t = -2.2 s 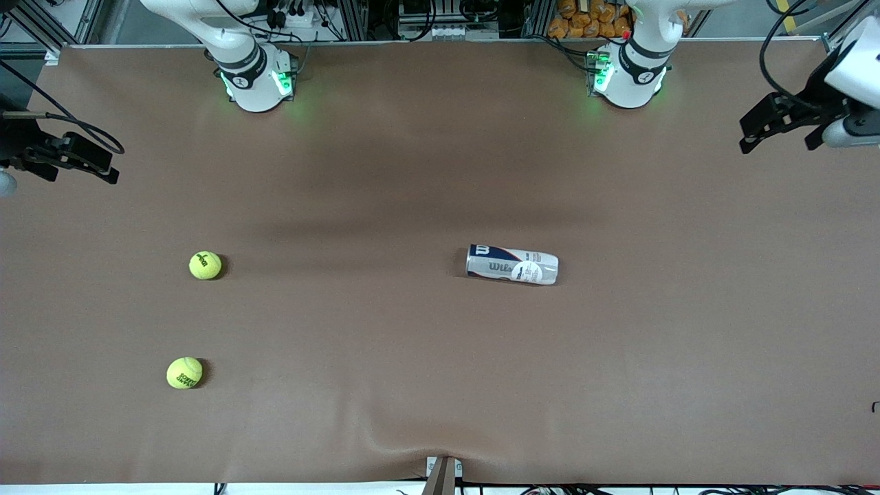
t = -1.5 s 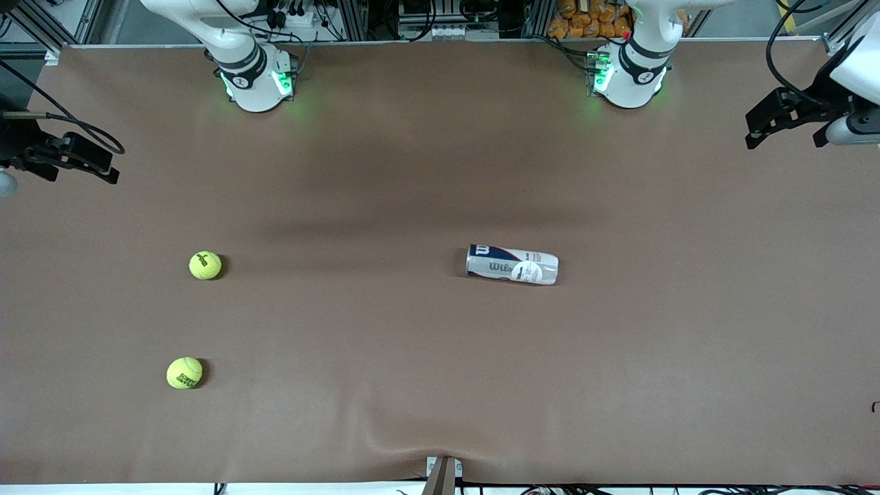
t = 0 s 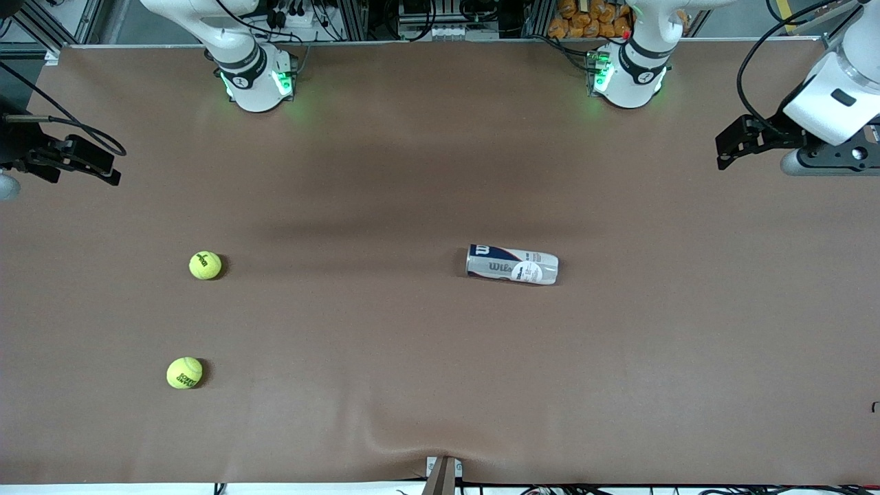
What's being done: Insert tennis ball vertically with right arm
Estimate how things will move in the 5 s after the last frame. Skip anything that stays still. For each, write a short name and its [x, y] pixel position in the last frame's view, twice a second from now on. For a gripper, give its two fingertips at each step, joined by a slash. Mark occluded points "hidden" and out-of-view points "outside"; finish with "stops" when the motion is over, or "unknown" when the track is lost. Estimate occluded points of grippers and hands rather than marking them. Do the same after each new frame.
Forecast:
robot's left gripper: [721, 166]/[781, 166] [698, 166]/[756, 168] [679, 163]/[737, 168] [667, 161]/[725, 166] [658, 167]/[715, 170] [654, 179]/[710, 179] [634, 194]/[688, 198] [561, 211]/[605, 227] [526, 221]/[549, 247] [532, 241]/[538, 276] [533, 244]/[533, 279]

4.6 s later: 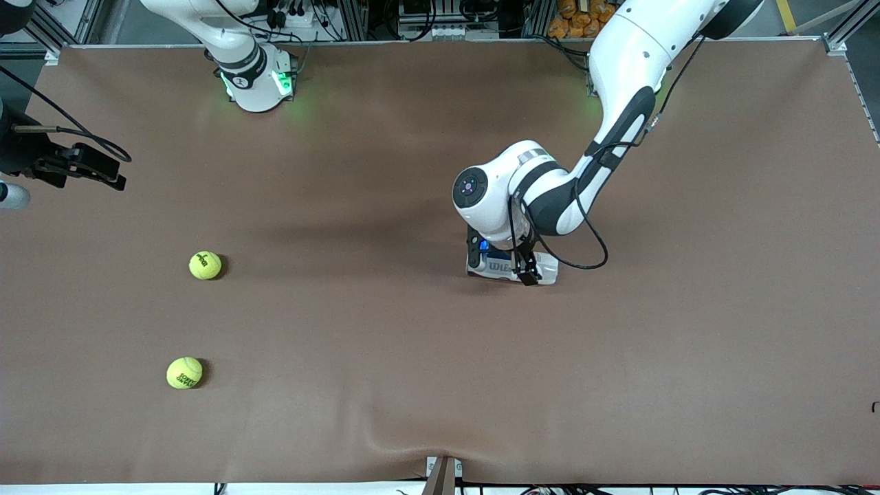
white and blue tennis ball can: [512, 264] [512, 264] [512, 264] [512, 264] [505, 266] [492, 268] [459, 276] [427, 288] [426, 299] [439, 303] [440, 301]
robot's left gripper: [533, 242]/[537, 277] [533, 245]/[532, 280] [534, 248]/[534, 283] [539, 253]/[541, 284] [539, 262]/[540, 285] [531, 265]/[532, 286] [483, 266]/[488, 288] [448, 291]/[457, 314] [438, 313]/[451, 335] stops
robot's right gripper: [67, 183]/[122, 185] [68, 183]/[123, 185] [68, 184]/[122, 186] [67, 184]/[122, 186] [68, 185]/[122, 187] [96, 216]/[146, 219] [129, 240]/[172, 244] [162, 247]/[199, 252] [178, 257]/[212, 263] [185, 257]/[218, 263] [190, 256]/[219, 262]

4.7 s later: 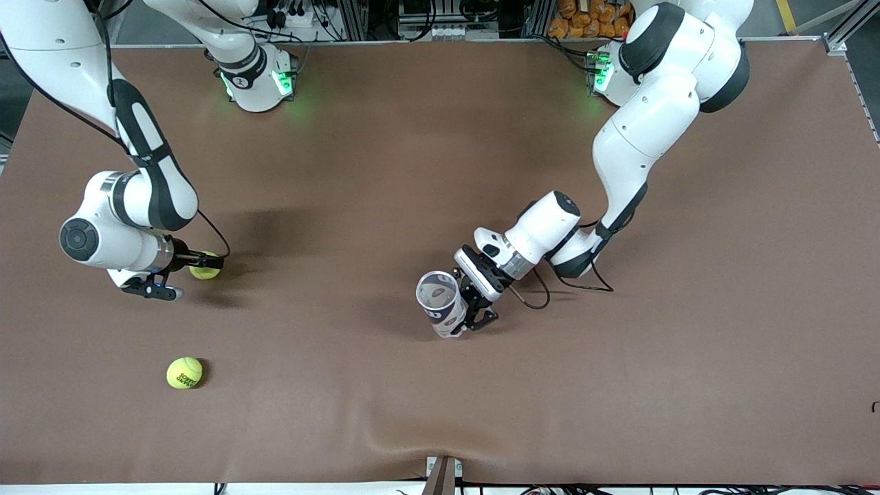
yellow tennis ball: [205, 265] [199, 269] [193, 273] [201, 261] [276, 252] [362, 270] [404, 268] [441, 267] [438, 277] stops
robot's left gripper: [436, 314]/[451, 334] [433, 306]/[448, 326] [429, 299]/[442, 318] [429, 297]/[442, 316] [429, 297]/[442, 316] [430, 297]/[443, 316] [442, 302]/[455, 322] stops
robot's right gripper: [186, 257]/[219, 262] [194, 258]/[217, 262] [185, 267]/[208, 271] [189, 251]/[216, 256] [269, 242]/[296, 252] [359, 258]/[382, 275] [399, 253]/[421, 271] [439, 252]/[460, 270] [436, 263]/[456, 281] [433, 268]/[457, 289] [405, 282]/[431, 312]

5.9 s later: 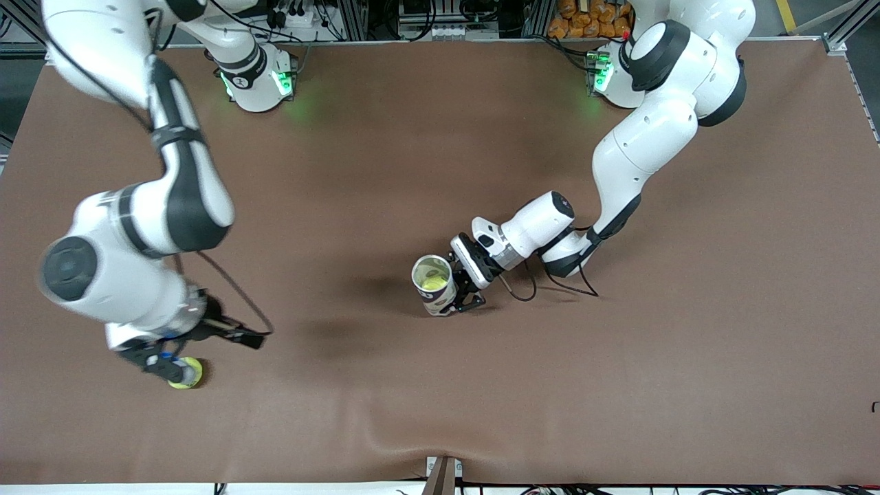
yellow tennis ball: [184, 373] [184, 373] [184, 373] [184, 373] [184, 373] [185, 373] [184, 374] [184, 373] [208, 352] [286, 309] [372, 272]
robot's right gripper: [224, 324]/[262, 341] [148, 350]/[190, 354] [154, 369]/[196, 362] [143, 383]/[184, 366] [155, 387]/[196, 370] [161, 385]/[201, 369] [168, 384]/[195, 373] [167, 385]/[195, 374] [184, 366]/[214, 358] [271, 310]/[301, 313] [370, 263]/[396, 275]

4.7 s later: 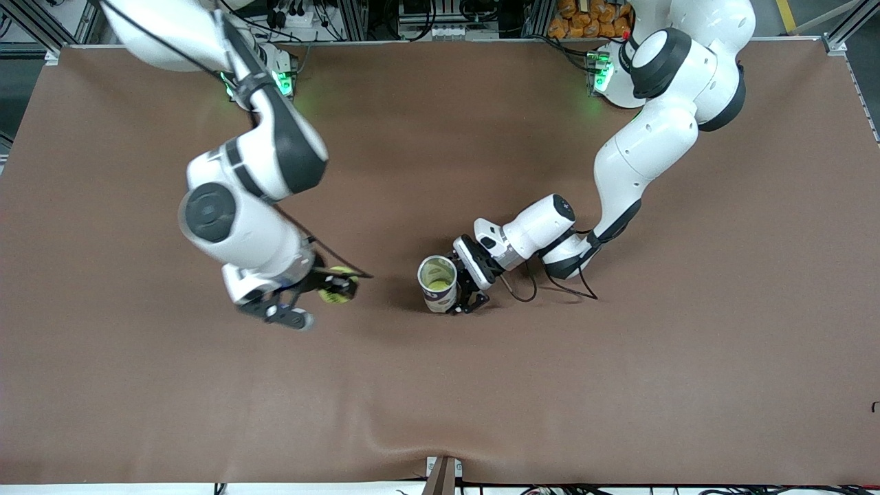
yellow tennis ball: [337, 285] [402, 262] [431, 263] [437, 271] [439, 278] [441, 285] stops
robot's left gripper: [429, 285]/[445, 312] [430, 285]/[445, 312] [430, 285]/[445, 312] [430, 285]/[446, 313] [432, 284]/[450, 315] [442, 281]/[461, 311] [463, 277]/[482, 308] [473, 284]/[494, 314] [487, 297]/[512, 325] [494, 317]/[523, 341] [497, 343]/[532, 362]
robot's right gripper: [323, 285]/[351, 293] [394, 254]/[418, 269] [419, 259]/[442, 273] [415, 257]/[448, 276] [381, 276]/[417, 294] [276, 286]/[317, 295] [170, 256]/[213, 253] [87, 201]/[135, 195] [64, 166]/[117, 167] [61, 164]/[116, 166] [51, 165]/[106, 166]

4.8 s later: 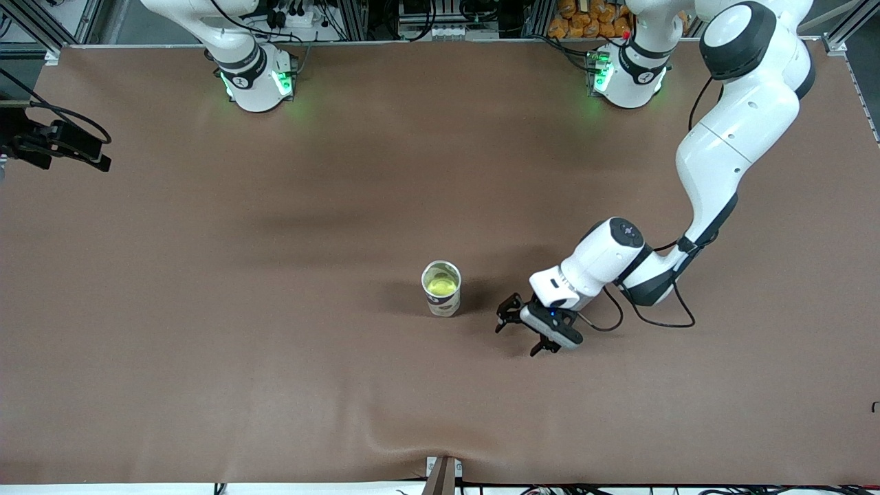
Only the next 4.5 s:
robot's left gripper: [497, 333]/[530, 354] [496, 350]/[532, 365] [525, 340]/[566, 352] [579, 314]/[625, 324] [618, 315]/[669, 322] [615, 284]/[667, 286] [667, 236]/[722, 230] [729, 183]/[789, 177] [754, 149]/[813, 144] [770, 144]/[830, 142]
robot's right gripper: [53, 164]/[108, 166] [44, 166]/[99, 166] [44, 167]/[100, 167] [42, 171]/[97, 171] stops

